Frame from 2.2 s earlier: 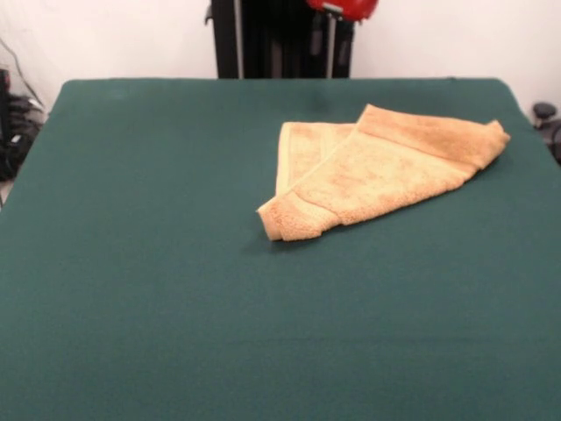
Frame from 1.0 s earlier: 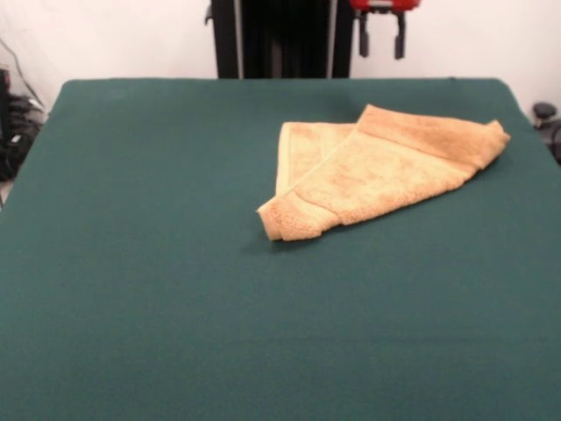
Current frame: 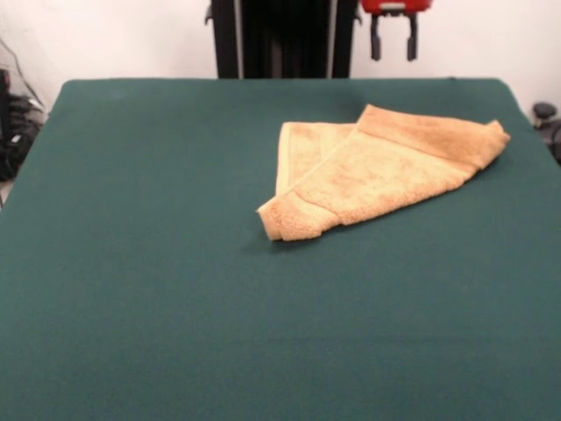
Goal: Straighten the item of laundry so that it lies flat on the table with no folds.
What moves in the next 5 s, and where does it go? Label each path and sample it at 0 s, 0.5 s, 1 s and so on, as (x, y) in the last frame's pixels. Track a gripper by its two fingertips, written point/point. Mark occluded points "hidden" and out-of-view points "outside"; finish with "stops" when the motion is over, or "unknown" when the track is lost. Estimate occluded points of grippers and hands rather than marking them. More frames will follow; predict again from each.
gripper: (407, 60)/(381, 59) (393, 74)/(369, 73) (371, 63)/(347, 62) (363, 58)/(338, 57) (366, 54)/(341, 54) (375, 51)/(349, 51) (387, 61)/(363, 61) (381, 72)/(358, 72) (368, 82)/(346, 82) (369, 85)/(346, 86) (363, 87)/(341, 85)

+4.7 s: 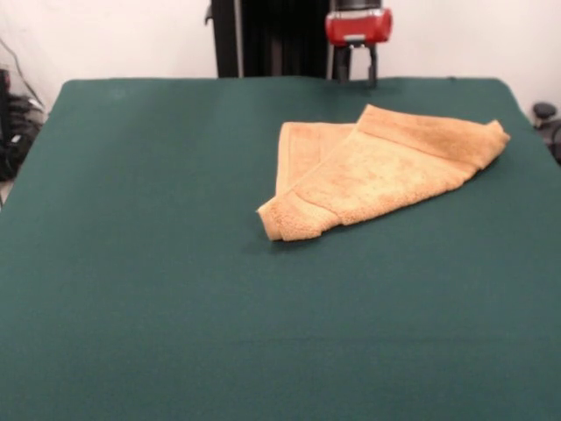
gripper: (368, 86)/(346, 86) (356, 88)/(334, 84) (326, 64)/(307, 54) (323, 59)/(302, 49) (327, 61)/(305, 52) (336, 36)/(313, 29) outside outside (292, 5)/outside (285, 24)/(258, 15) (290, 66)/(263, 57)

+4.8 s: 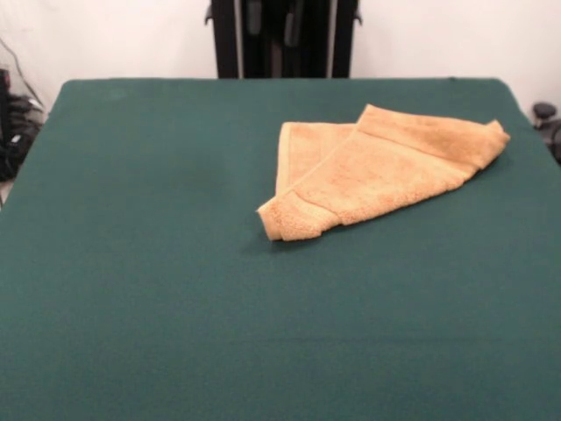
gripper: (286, 45)/(259, 36) (298, 88)/(270, 80) (305, 117)/(277, 110) (318, 131)/(289, 125) (375, 136)/(343, 131) (407, 146)/(376, 143) (380, 154)/(351, 150) (336, 159)/(308, 153) stops

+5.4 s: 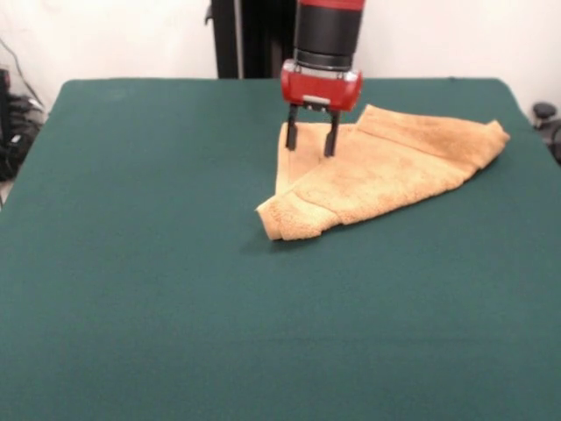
gripper: (322, 155)/(294, 149) (290, 147)/(263, 140) (288, 149)/(261, 142) (307, 146)/(280, 140) (334, 141)/(308, 135) (359, 138)/(333, 132) (350, 130)/(325, 124) (332, 111)/(308, 102) (337, 105)/(314, 96) (348, 108)/(324, 99) (369, 120)/(345, 114)

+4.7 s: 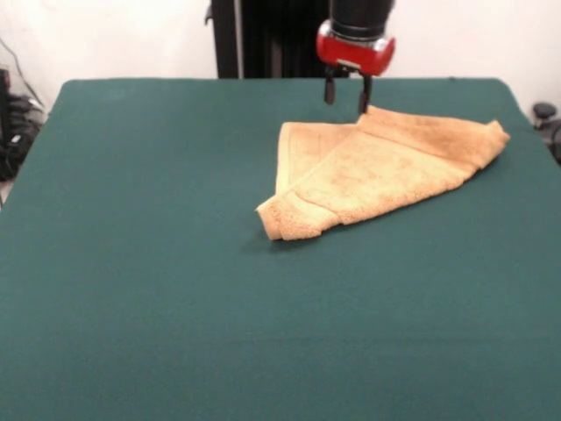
gripper: (352, 109)/(328, 101) (371, 123)/(346, 118) (371, 124)/(346, 120) (370, 123)/(345, 119) (367, 122)/(342, 117) (348, 116)/(348, 116) (326, 104)/(326, 104) (323, 100)/(323, 100) (323, 99)/(323, 99) (318, 89)/(318, 89) (319, 94)/(313, 92)

